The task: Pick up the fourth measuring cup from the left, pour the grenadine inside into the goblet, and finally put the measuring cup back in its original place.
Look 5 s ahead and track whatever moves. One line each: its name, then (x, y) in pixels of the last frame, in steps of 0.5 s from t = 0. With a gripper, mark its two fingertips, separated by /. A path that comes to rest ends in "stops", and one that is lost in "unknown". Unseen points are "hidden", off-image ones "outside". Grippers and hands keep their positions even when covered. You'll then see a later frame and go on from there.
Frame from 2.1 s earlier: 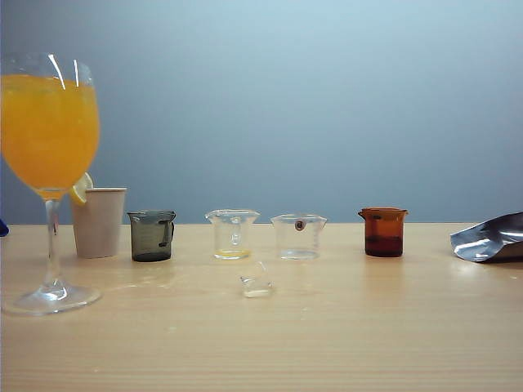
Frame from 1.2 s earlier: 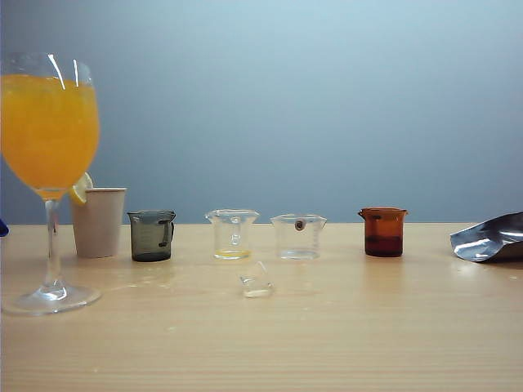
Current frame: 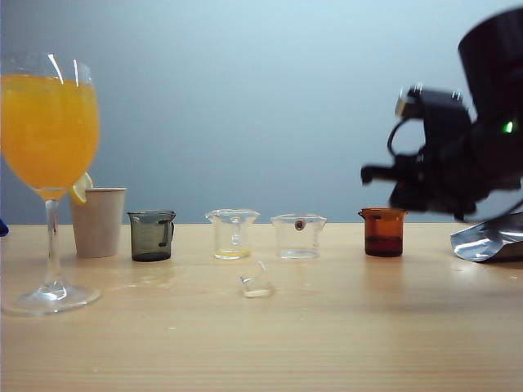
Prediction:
amber measuring cup: (383, 232) (383, 232) (383, 232) (379, 224) (349, 170) (298, 109) (199, 53) (132, 42) (109, 40) (102, 41) (95, 39)
robot's right gripper: (394, 198)/(403, 199) (365, 235)/(425, 233) (353, 232)/(407, 231) (362, 238)/(401, 237) (360, 194)/(391, 194) (275, 113)/(303, 117) (163, 49)/(195, 61) (97, 50)/(134, 55) (74, 50)/(111, 44) (77, 55)/(108, 39) (73, 56)/(100, 34)

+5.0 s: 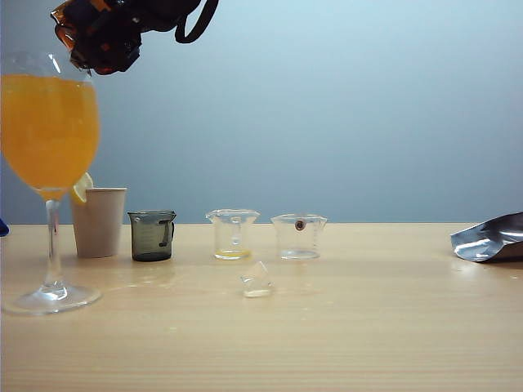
amber measuring cup: (94, 38) (93, 33) (91, 28) (89, 26) (85, 23) (84, 17) (83, 14) (83, 13) (82, 10) (81, 6) (65, 0)
robot's right gripper: (74, 56)/(101, 34) (74, 46)/(98, 20) (65, 43)/(87, 13) (72, 46)/(90, 13) (69, 46)/(85, 11) (68, 35)/outside (70, 36)/outside (71, 36)/outside (72, 36)/outside (72, 30)/outside (57, 22)/outside

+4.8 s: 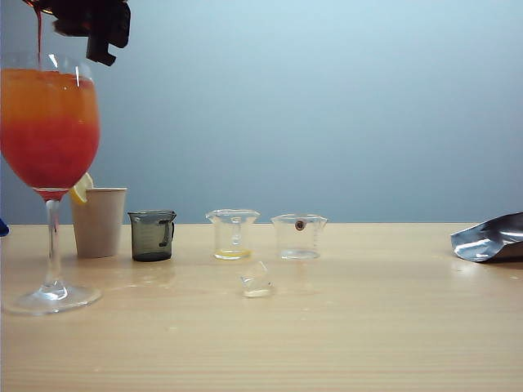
amber measuring cup: (65, 1) (65, 0) (65, 0) (69, 1) (68, 2) (69, 1) (70, 0) (70, 0) (69, 0) (71, 0) (103, 0)
robot's right gripper: (58, 23)/outside (55, 21)/outside (56, 22)/outside (62, 25)/outside (65, 25)/outside (66, 25)/outside (66, 16)/outside (65, 18)/outside (62, 18)/outside (55, 14)/outside outside

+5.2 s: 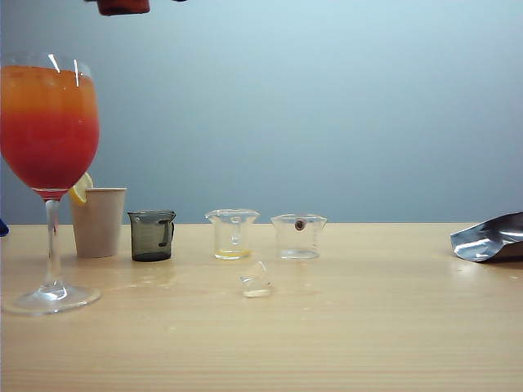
amber measuring cup: (121, 0) (183, 1) (314, 45) (382, 112) (383, 196) (378, 221) (370, 232) (363, 233) stops
robot's right gripper: outside outside/(195, 9) (289, 49)/(322, 57) (368, 124)/(401, 125) (360, 203)/(391, 202) (355, 239)/(385, 238) (353, 238)/(383, 237) (342, 238)/(397, 239) (341, 241)/(396, 242) (347, 242)/(404, 243) (372, 230)/(403, 232)

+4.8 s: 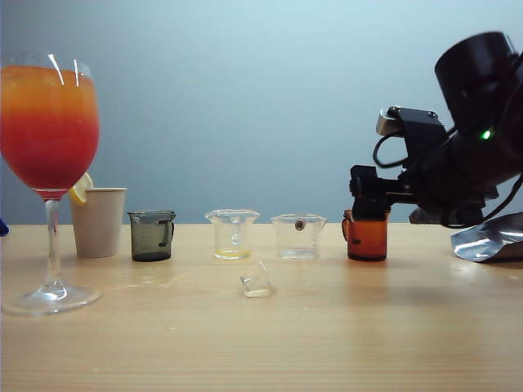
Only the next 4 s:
robot's right gripper: (353, 217)/(412, 220) (381, 174)/(384, 175) (423, 94)/(426, 94) (505, 66)/(508, 67) outside outside outside outside outside

